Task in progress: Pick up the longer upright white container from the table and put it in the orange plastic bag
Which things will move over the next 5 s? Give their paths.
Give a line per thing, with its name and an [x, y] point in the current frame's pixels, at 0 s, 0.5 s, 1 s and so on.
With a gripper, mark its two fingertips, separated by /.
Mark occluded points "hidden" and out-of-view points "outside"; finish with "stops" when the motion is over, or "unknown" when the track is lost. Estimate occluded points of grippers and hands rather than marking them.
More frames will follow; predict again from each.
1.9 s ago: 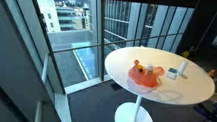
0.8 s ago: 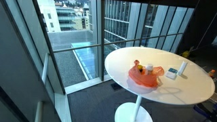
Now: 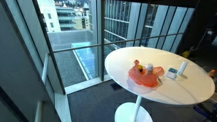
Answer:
tall white container: [182, 68] [182, 68] [182, 68] [182, 68] [182, 68] [182, 68] [182, 68] [182, 68] [182, 68] [183, 67] [181, 61]
gripper: outside/[210, 41] outside/[203, 48] outside/[201, 48] outside/[201, 48] [211, 52]/[195, 52] [203, 58]/[188, 57] [199, 61]/[184, 60] [195, 63]/[181, 61] [190, 65]/[181, 64] [188, 64]/[182, 64] [186, 57]/[180, 57]

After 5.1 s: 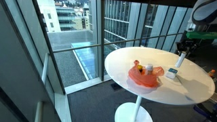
tall white container: [180, 60] [175, 59] [171, 59] [167, 59] [166, 60] [164, 61] [158, 61] [152, 60] [150, 60] [149, 63] [149, 66]
gripper: [185, 57]/[180, 56] [180, 54]/[175, 54] [174, 53]/[169, 54] [172, 55]/[168, 56] [172, 55]/[168, 56] [169, 56]/[165, 57] [162, 55]/[158, 57] [156, 55]/[152, 57] [153, 55]/[150, 56] [152, 58]/[148, 59] [151, 62]/[148, 63]

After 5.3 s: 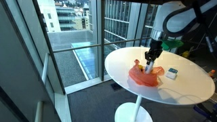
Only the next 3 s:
gripper: [152, 63]/[148, 64] [151, 66]/[147, 66] [152, 66]/[147, 67] [154, 62]/[144, 64] [160, 58]/[150, 61] [171, 57]/[161, 59] [185, 54]/[175, 57]

